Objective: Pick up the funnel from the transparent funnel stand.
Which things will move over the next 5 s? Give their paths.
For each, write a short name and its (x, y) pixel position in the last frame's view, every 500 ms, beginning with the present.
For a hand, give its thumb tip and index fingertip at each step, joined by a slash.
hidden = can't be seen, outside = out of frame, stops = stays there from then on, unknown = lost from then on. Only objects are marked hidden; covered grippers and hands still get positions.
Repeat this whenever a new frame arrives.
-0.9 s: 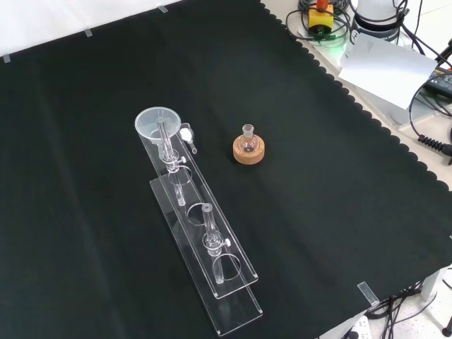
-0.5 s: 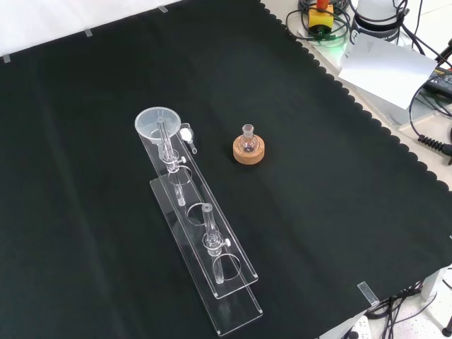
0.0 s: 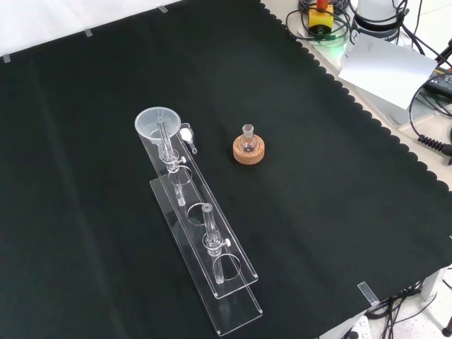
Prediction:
white five-fingered robot hand: outside outside outside (166, 42)/(116, 39) (171, 76)/(117, 74) (177, 101)/(117, 100) (186, 111)/(117, 112) (193, 119)/(117, 125) (194, 125)/(119, 134) (192, 128)/(118, 137) (187, 130)/(120, 139)

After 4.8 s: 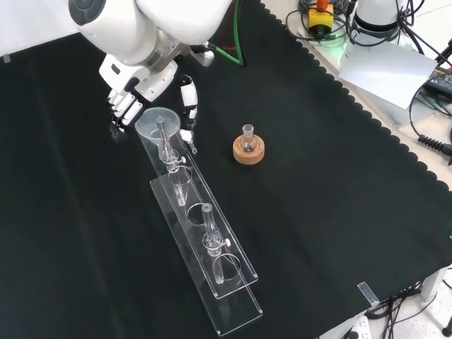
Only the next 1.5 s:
translucent plastic funnel: (158, 129) (157, 129) (155, 119) (153, 105)
white five-fingered robot hand: (189, 129)/(117, 138) (185, 131)/(123, 141) (183, 121)/(123, 130) (183, 107)/(119, 114)

